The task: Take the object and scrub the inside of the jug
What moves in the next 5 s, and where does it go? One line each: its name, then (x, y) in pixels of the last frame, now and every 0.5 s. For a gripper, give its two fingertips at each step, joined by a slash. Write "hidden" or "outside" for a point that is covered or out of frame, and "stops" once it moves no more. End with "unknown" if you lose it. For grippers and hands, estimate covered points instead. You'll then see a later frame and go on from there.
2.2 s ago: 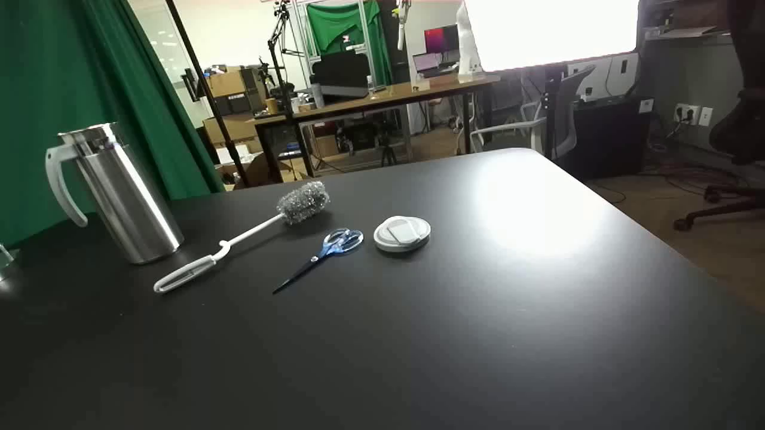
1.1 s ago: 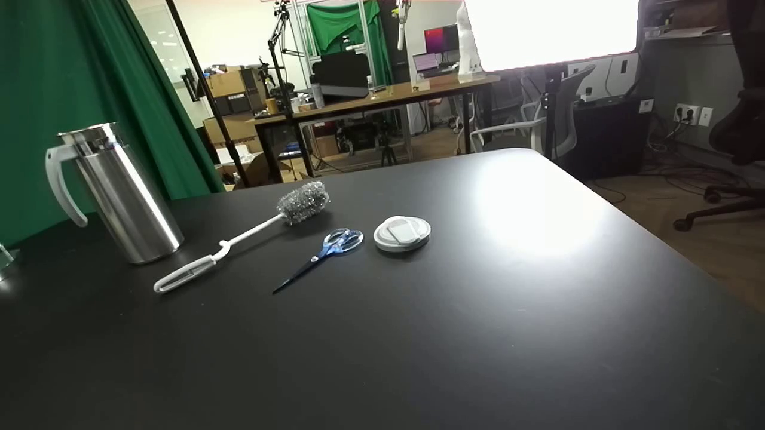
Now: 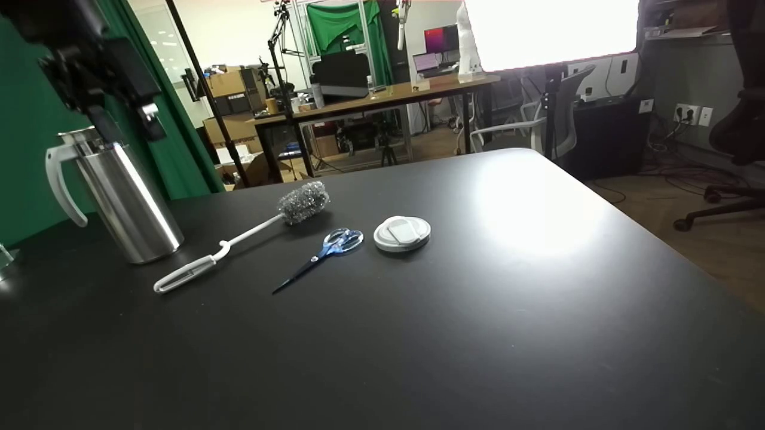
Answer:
white bottle brush with grey bristles: (245, 235) (245, 235) (245, 235) (245, 235) (244, 227) (243, 205) (241, 183) (190, 132) (138, 81) (79, 48) (34, 32)
black robot gripper: (157, 139)/(116, 145) (191, 217)/(163, 209) (198, 267)/(181, 251) (190, 292)/(179, 274) (183, 284)/(174, 268) (181, 252)/(172, 239) (178, 221)/(170, 210) outside outside outside outside

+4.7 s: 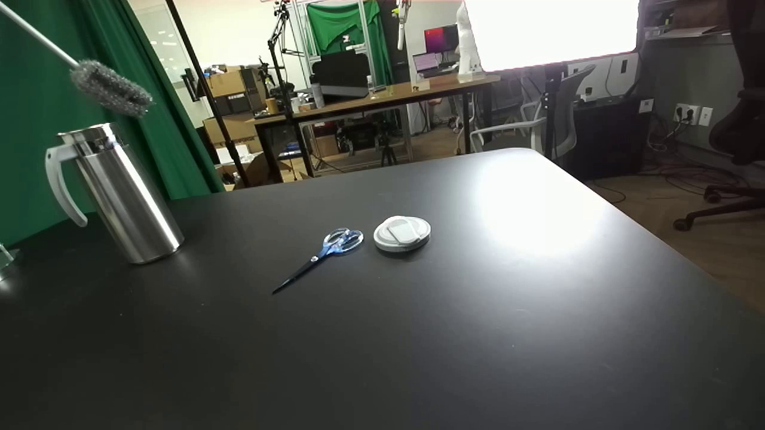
white bottle brush with grey bristles: (48, 42) (22, 23) (16, 24) (11, 26) (14, 42) (24, 65) (50, 103) (76, 141) (81, 150) (89, 132) (86, 97)
stainless steel jug with grey handle: (121, 195) (121, 195) (121, 195) (121, 195) (121, 195) (121, 195) (121, 195) (121, 193) (117, 192) (131, 191) (143, 186)
black robot gripper: outside outside outside outside outside outside outside (0, 54)/(0, 57) (0, 62)/(0, 64) (0, 36)/(0, 40) outside

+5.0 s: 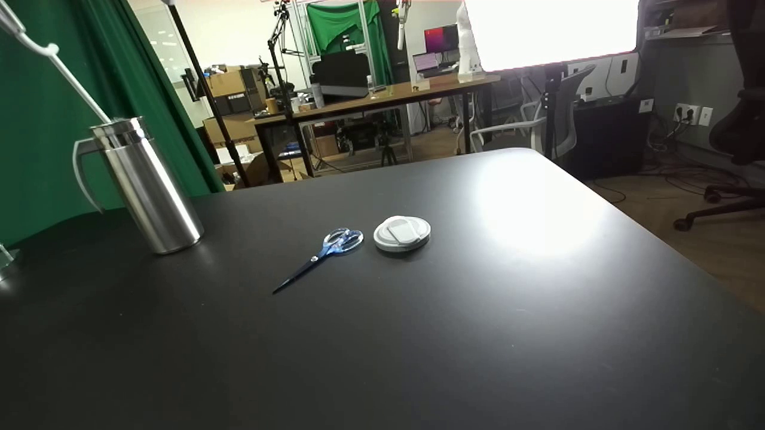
white bottle brush with grey bristles: (86, 97) (72, 62) (91, 80) (109, 117) (114, 132) (109, 110) (96, 82) (82, 60) (76, 51) (91, 74) (109, 114)
stainless steel jug with grey handle: (143, 186) (160, 180) stops
black robot gripper: outside outside outside (0, 16)/(0, 20) (12, 42)/(17, 45) (5, 16)/(8, 19) outside outside outside outside (1, 18)/(7, 23)

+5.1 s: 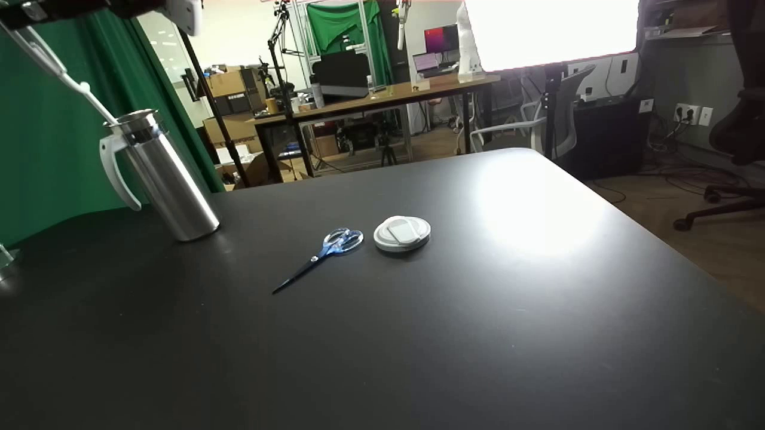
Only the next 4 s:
white bottle brush with grey bristles: (111, 119) (112, 132) (102, 132) (102, 101) (94, 85) (79, 82) (87, 97) (129, 138) (143, 152)
stainless steel jug with grey handle: (163, 177) (152, 179) (132, 188) (155, 179) (161, 177) (152, 180) (147, 182) stops
black robot gripper: (1, 18)/(7, 23) (15, 42)/(21, 46) (19, 44)/(25, 48) outside outside outside outside outside outside

